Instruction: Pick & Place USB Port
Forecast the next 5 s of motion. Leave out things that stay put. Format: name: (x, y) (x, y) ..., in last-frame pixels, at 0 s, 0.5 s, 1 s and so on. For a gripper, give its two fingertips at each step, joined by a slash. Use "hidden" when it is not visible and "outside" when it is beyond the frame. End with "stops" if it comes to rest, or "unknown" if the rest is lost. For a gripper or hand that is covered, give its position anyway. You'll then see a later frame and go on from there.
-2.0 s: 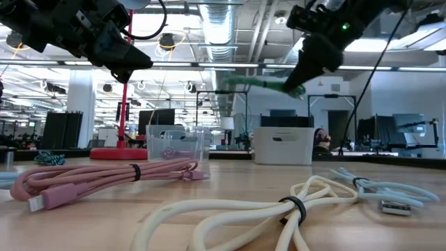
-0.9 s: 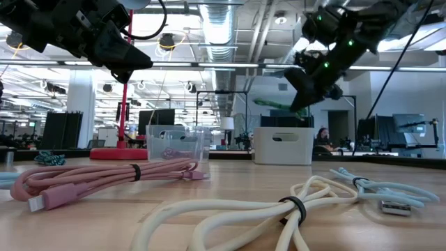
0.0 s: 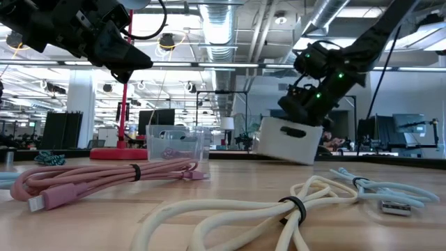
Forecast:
robot's right gripper: (284, 141)/(284, 141) (282, 136)/(283, 136) (276, 113)/(281, 115) (282, 89)/(284, 90) (312, 98)/(308, 99) (375, 116)/(364, 118) outside outside outside outside outside

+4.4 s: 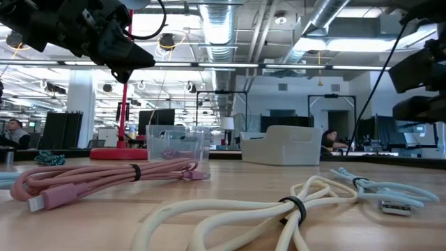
purple bundled cable: hidden hidden (417, 145) (308, 81) (259, 52) (242, 47) (230, 47) (217, 48) (207, 49) (196, 50) (192, 51)
robot's left gripper: (154, 63)/(152, 59) (154, 63)/(152, 59) (154, 63)/(152, 59) (154, 63)/(152, 59) (156, 64)/(154, 61) (169, 64)/(168, 59) (182, 68)/(181, 57) (185, 62)/(185, 49) (185, 62)/(185, 49) (185, 64)/(184, 53) (185, 60)/(185, 58)
robot's right gripper: outside outside (404, 101)/(404, 101) (332, 56)/(332, 56) (296, 44)/(296, 44) (268, 36)/(268, 36) (261, 38)/(261, 38) (251, 42)/(251, 42) (235, 41)/(235, 41) (224, 38)/(224, 38) (224, 37)/(224, 37)

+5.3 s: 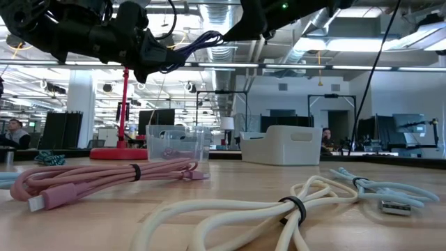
purple bundled cable: (192, 51) (190, 57) (189, 63) (185, 78) (185, 97) (185, 117) (179, 136) (176, 145) stops
robot's left gripper: (185, 62)/(185, 60) (185, 65)/(185, 64) (184, 73)/(184, 72) (177, 91)/(178, 90) (176, 120)/(177, 120) (175, 126)/(175, 125) (172, 127)/(173, 126) (173, 123)/(176, 121) (186, 69)/(185, 64) (185, 55)/(182, 50) (185, 55)/(182, 49)
robot's right gripper: (224, 37)/(224, 37) (229, 38)/(229, 38) (257, 12)/(257, 13) (286, 2)/(284, 5) outside outside (377, 14)/(372, 19) (378, 11)/(373, 17) (384, 8)/(377, 14) (382, 11)/(375, 18) (374, 51)/(367, 53)

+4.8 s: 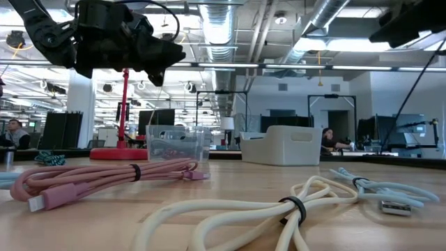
robot's right gripper: (381, 35)/(373, 39) (375, 73)/(364, 77) (355, 106)/(346, 110) (358, 138)/(339, 139) (360, 167)/(341, 163) (360, 179)/(342, 175) (344, 176)/(341, 175) (344, 171)/(342, 171) (335, 155)/(323, 157) (335, 155)/(317, 157) (342, 186)/(308, 174)

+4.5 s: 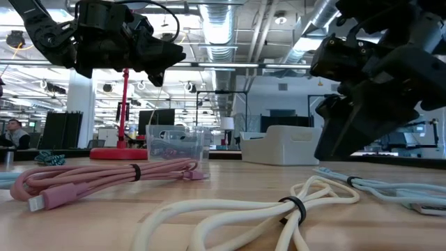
light blue USB cable: (389, 192) (380, 191) (370, 189) (361, 188) (338, 186) (310, 164) (288, 121) (278, 77) (271, 73) (273, 101) (270, 129)
cream bundled cable: (256, 217) (263, 217) (269, 217) (276, 217) (296, 217) stops
robot's right gripper: (335, 155)/(317, 157) (342, 186)/(308, 174) (365, 174)/(320, 164) (388, 177)/(343, 169) (348, 193)/(346, 192) (334, 174)/(334, 174) (309, 115)/(309, 115) (292, 68)/(292, 68) (287, 76)/(287, 76) (283, 102)/(283, 102) (286, 129)/(286, 129)

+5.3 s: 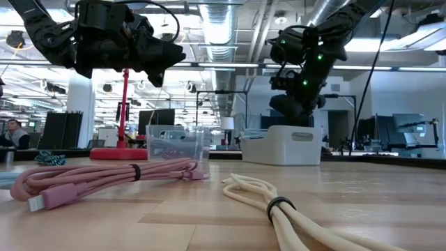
robot's right gripper: (285, 131)/(285, 131) (281, 129)/(282, 128) (272, 107)/(274, 105) (269, 58)/(268, 59) (269, 69)/(264, 71) (250, 79)/(242, 83) (261, 155)/(251, 159) (260, 160)/(235, 168) (256, 165)/(242, 170) (254, 165)/(243, 169) (254, 168)/(243, 172)

